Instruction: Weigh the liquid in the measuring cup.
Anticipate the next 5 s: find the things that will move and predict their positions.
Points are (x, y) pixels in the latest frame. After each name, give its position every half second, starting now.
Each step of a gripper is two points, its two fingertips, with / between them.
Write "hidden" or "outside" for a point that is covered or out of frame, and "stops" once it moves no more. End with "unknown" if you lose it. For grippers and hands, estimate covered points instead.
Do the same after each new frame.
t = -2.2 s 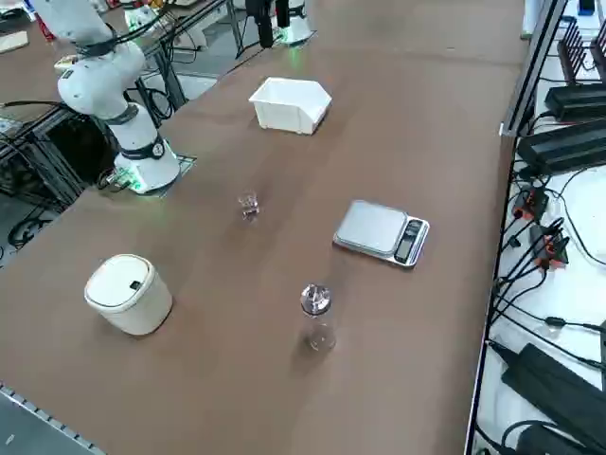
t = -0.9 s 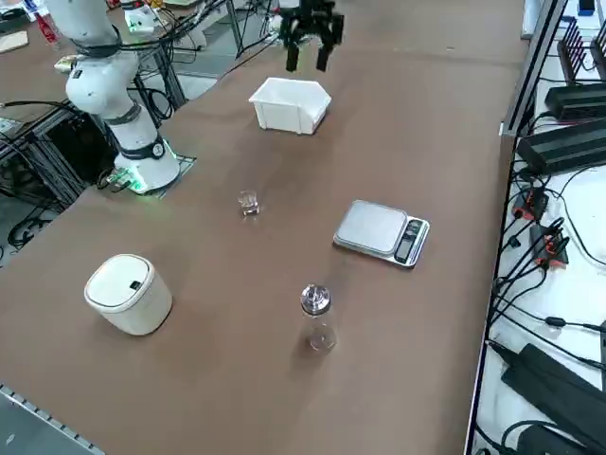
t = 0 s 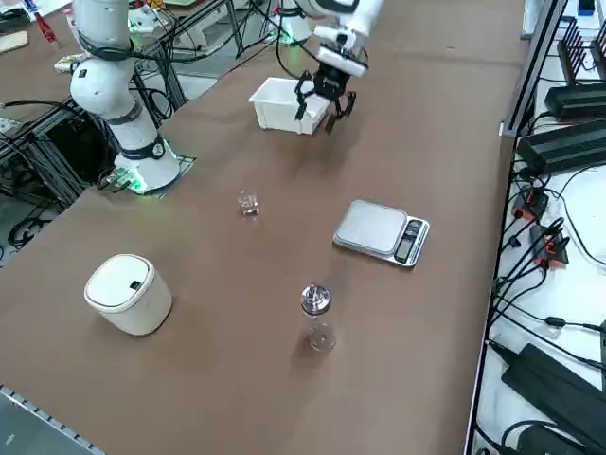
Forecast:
gripper: (297, 119)/(327, 132) (292, 140)/(319, 156) (288, 155)/(312, 172) (276, 166)/(296, 182) (268, 177)/(286, 193) (259, 186)/(277, 202) (254, 191)/(272, 206) (252, 192)/(270, 208) (248, 195)/(265, 211) (247, 194)/(263, 211) (244, 193)/(259, 210)

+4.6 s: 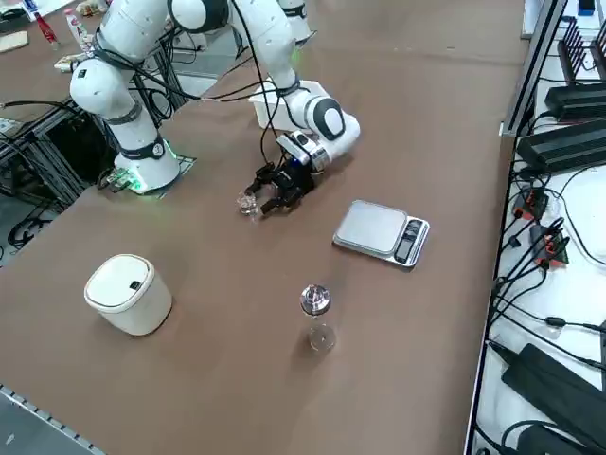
small clear measuring cup: (249, 206) (249, 206) (249, 206) (249, 206) (249, 206) (249, 206) (251, 203) (253, 200) (256, 197) (283, 185) (314, 190)
gripper: (246, 194)/(262, 211) (244, 193)/(259, 210) (243, 193)/(258, 211) (243, 194)/(258, 212) (241, 195)/(256, 212) (234, 196)/(248, 214) (233, 196)/(246, 214) (234, 199)/(243, 212) (238, 194)/(249, 206) (267, 181)/(282, 190) (309, 177)/(332, 182)

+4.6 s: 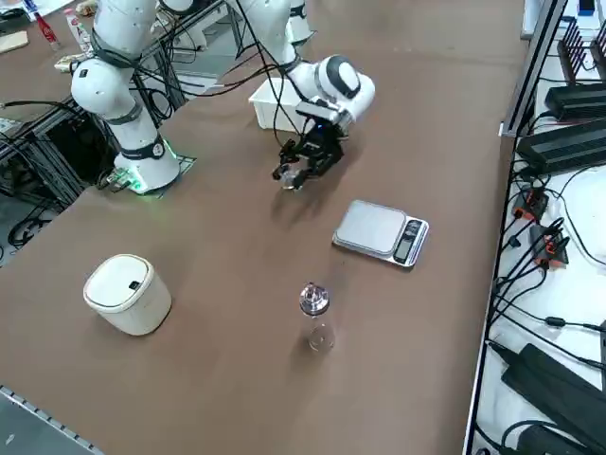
small clear measuring cup: (292, 181) (322, 193) (352, 205) (375, 214) stops
gripper: (277, 178)/(294, 186) (322, 180)/(346, 184) (356, 201)/(381, 203) (365, 218)/(390, 219) (361, 221)/(391, 223) (351, 204)/(385, 210) (350, 158)/(383, 167) (352, 122)/(383, 132) (350, 91)/(379, 101) (322, 62)/(349, 65) (298, 63)/(319, 47)

